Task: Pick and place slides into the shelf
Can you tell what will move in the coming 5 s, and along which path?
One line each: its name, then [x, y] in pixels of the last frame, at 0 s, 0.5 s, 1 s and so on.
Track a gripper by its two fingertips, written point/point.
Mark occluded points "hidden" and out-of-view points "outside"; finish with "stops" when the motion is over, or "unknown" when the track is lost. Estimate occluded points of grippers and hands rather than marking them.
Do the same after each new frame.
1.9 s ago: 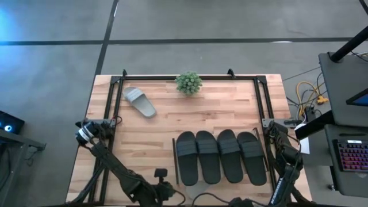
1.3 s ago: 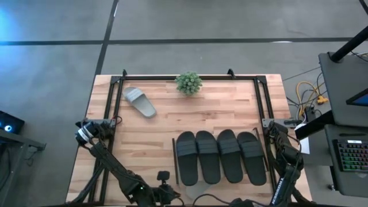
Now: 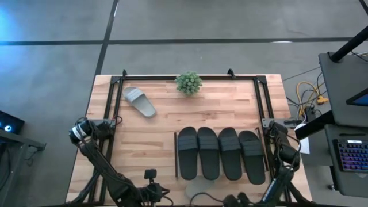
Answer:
light gray slide: [203, 181] [202, 181] [202, 178] [202, 175] [202, 172] stops
robot's left gripper: [170, 191]/[170, 191] [168, 192]/[168, 192] [167, 191]/[167, 191] [166, 192]/[166, 192] [167, 198]/[167, 198] [183, 196]/[183, 196] [188, 187]/[188, 187] [186, 182]/[186, 182] [181, 187]/[181, 187] [186, 191]/[186, 191] [192, 183]/[192, 183]
robot's right gripper: outside [211, 200]/[211, 200] [202, 188]/[202, 188] [205, 190]/[205, 190] outside outside outside outside stops

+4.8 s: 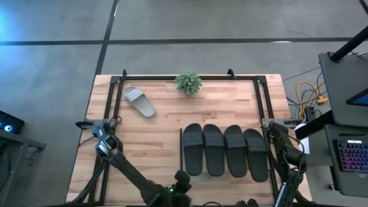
robot's left gripper: [191, 186]/[191, 186] [191, 181]/[191, 181] [192, 188]/[192, 188] [188, 195]/[188, 195] [181, 199]/[181, 199] [168, 205]/[168, 205] [163, 204]/[163, 204] [163, 203]/[163, 203] [162, 200]/[162, 200] [158, 195]/[158, 195] [151, 193]/[151, 193]
robot's right gripper: outside outside outside [248, 204]/[249, 204] outside [217, 198]/[217, 197] [210, 188]/[210, 188] [205, 176]/[205, 176] [207, 195]/[207, 195] [206, 203]/[208, 199] [211, 203]/[208, 197]

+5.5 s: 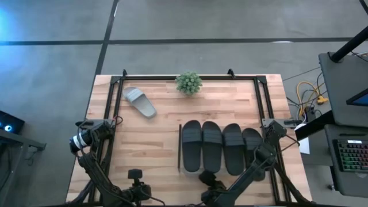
light gray slide: [204, 166] [204, 166] [204, 166] [204, 167] [207, 171] [209, 175] [216, 183] [217, 184] [217, 185] [214, 185] [210, 185]
robot's right gripper: [214, 180]/[210, 175] [213, 183]/[209, 180] [209, 179]/[204, 176] [208, 174]/[203, 171] [209, 175]/[208, 174] [216, 181]/[216, 181] [223, 190]/[222, 190] [225, 196]/[225, 190] [239, 202]/[241, 201] [233, 184]/[233, 184] [223, 175]/[223, 175]

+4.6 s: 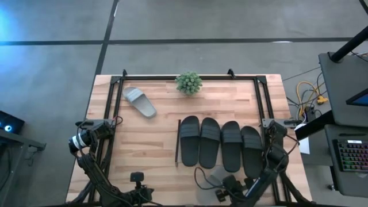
light gray slide: [214, 185] [209, 185] [203, 185] [202, 185] [202, 185] [202, 185] [201, 182] [200, 176] [200, 170] [200, 164] [199, 158]
robot's right gripper: [232, 181]/[232, 181] [222, 174]/[222, 174] [217, 171]/[217, 171] [220, 205]/[220, 204] outside outside [203, 201]/[203, 201] [202, 190]/[202, 190] [201, 181]/[201, 181] [201, 177]/[201, 177] [197, 171]/[197, 171]

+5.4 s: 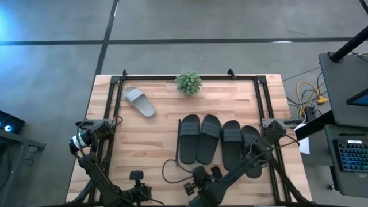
light gray slide: [140, 102] [140, 102] [140, 102] [140, 102] [140, 102] [140, 102] [140, 102] [140, 103] [140, 124] [154, 194] [191, 202]
robot's left gripper: [152, 189]/[152, 189] [152, 192]/[152, 192] [155, 159]/[155, 159] [140, 110]/[144, 115] [136, 93]/[139, 99] [135, 95]/[139, 100] [134, 92]/[136, 96] [136, 95]/[136, 95] [141, 120]/[141, 120] [155, 186]/[155, 186] [189, 197]/[189, 197]
robot's right gripper: [197, 174]/[197, 174] [196, 190]/[198, 188] [214, 193]/[219, 188] [212, 191]/[218, 185] [213, 190]/[219, 185] [215, 192]/[222, 188] [216, 192]/[223, 188] [216, 192]/[223, 188] [225, 197]/[231, 192] outside/[247, 202] outside

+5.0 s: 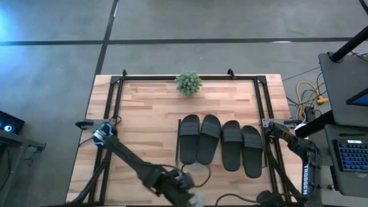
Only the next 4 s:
light gray slide: [191, 202] [200, 195] [194, 205] [201, 196] [210, 191] [214, 186] [212, 183] [210, 182] [209, 182]
robot's left gripper: [189, 197]/[189, 197] [198, 187]/[198, 187] [195, 200]/[195, 200] [210, 186]/[210, 186] [221, 184]/[221, 184] [223, 177]/[222, 177] [224, 174]/[220, 178] [217, 174]/[211, 179] [201, 177]/[195, 182]

